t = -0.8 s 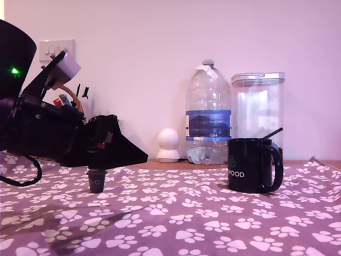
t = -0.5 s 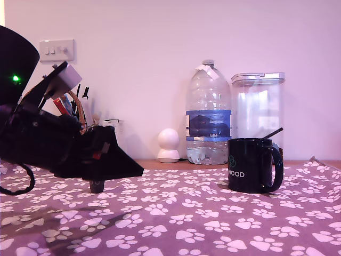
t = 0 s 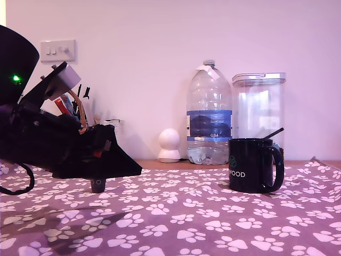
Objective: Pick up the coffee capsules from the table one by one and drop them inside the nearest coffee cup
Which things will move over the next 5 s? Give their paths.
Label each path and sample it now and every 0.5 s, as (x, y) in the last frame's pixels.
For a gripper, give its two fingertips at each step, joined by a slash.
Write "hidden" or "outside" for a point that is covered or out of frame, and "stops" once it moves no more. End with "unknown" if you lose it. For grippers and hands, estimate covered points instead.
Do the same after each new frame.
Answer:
black robot gripper: (141, 171)/(136, 168) (131, 158)/(127, 156) (96, 157)/(94, 155) (61, 157)/(59, 155) (34, 159)/(33, 156) (39, 156)/(38, 154) (51, 159)/(54, 155) (55, 175)/(69, 168) (60, 191)/(84, 180) (76, 183)/(98, 173) (94, 183)/(111, 177)

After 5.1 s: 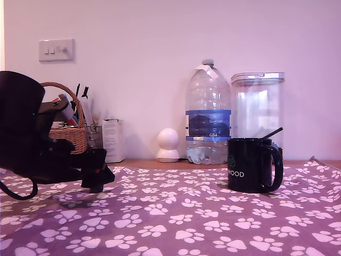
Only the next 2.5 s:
small black coffee capsule: (97, 180) (97, 180) (101, 174) (109, 138) (130, 114) (142, 100)
black robot gripper: (98, 183)/(113, 178) (101, 186)/(108, 183) (103, 178)/(108, 175) (110, 139)/(113, 137) (132, 118)/(132, 116) (144, 105)/(143, 103)

